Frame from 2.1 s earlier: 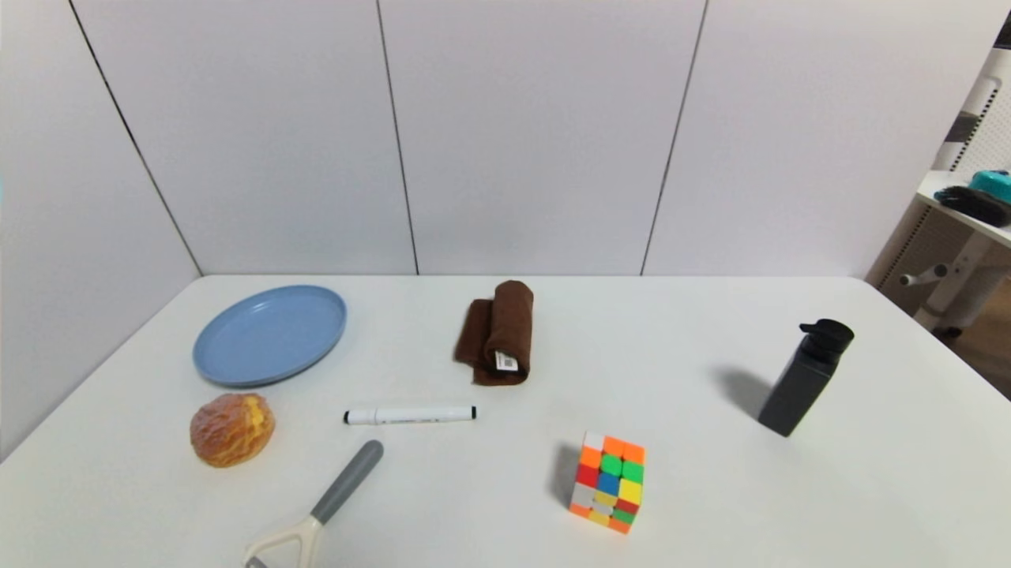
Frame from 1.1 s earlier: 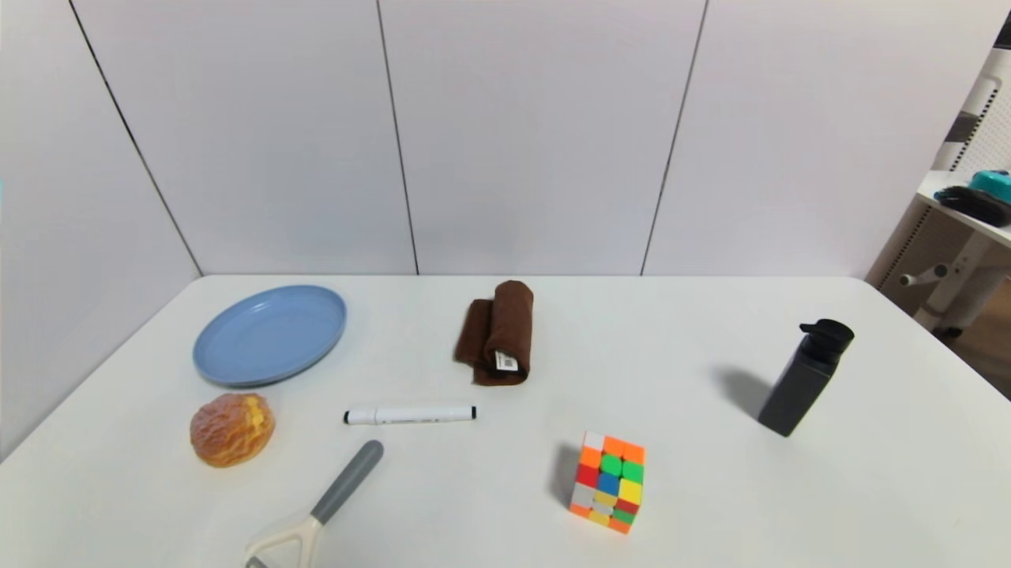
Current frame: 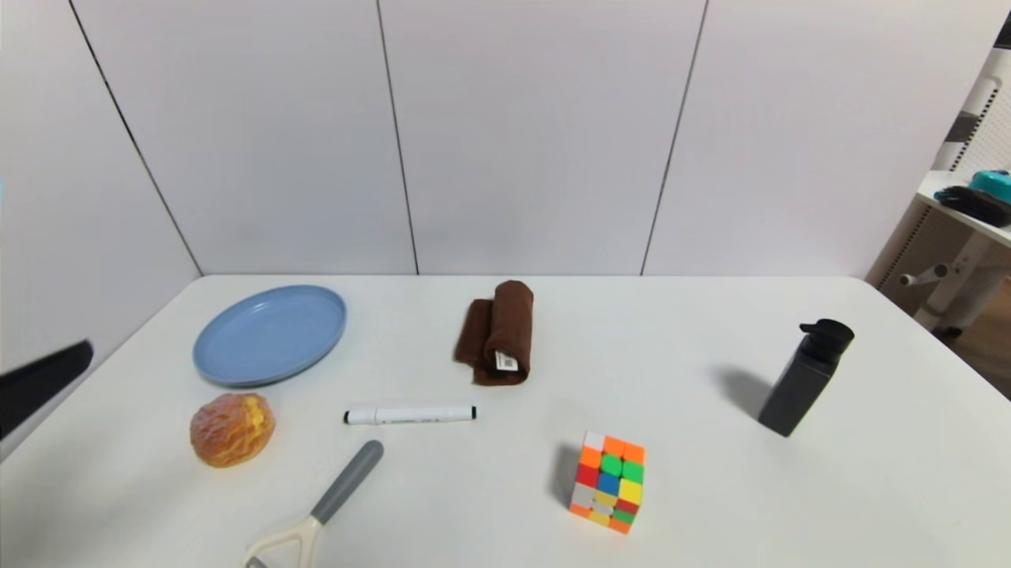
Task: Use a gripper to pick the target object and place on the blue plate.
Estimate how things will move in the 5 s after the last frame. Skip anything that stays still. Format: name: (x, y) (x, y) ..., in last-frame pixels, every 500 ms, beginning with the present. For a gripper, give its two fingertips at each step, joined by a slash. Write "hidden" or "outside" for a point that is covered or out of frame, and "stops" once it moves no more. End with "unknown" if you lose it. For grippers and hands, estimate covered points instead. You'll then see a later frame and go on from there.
brown towel: (499, 333) (499, 333) (499, 333) (499, 333) (499, 333) (499, 333) (499, 333) (501, 322) (503, 312) (416, 240) (237, 213)
robot's left gripper: outside/(71, 337) (304, 150)/(384, 205) (478, 213)/(550, 248) (474, 262)/(548, 283) (484, 284)/(553, 299) (479, 307)/(543, 320) (481, 320)/(543, 331) (500, 331)/(522, 335) (505, 314)/(517, 316) (406, 230)/(420, 233) (177, 195)/(197, 197)

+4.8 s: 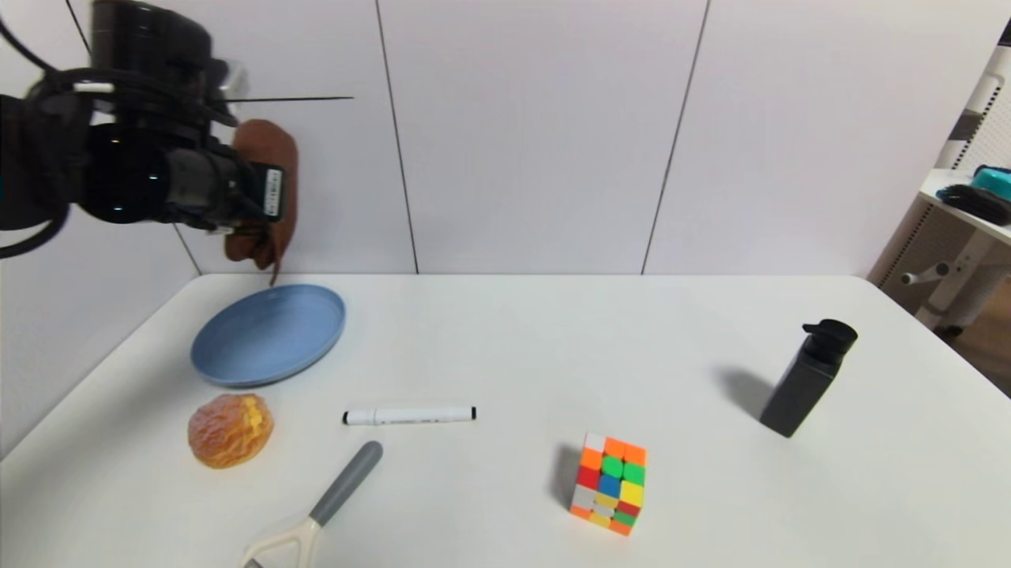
brown towel: (262, 194) (207, 240) (253, 275) (266, 309) (273, 330) stops
robot's left gripper: (241, 185)/(259, 188) (179, 233)/(198, 234) (235, 268)/(251, 269) (231, 276)/(282, 280) (217, 264)/(288, 269) (97, 167)/(211, 183) outside/(76, 376) outside outside stops

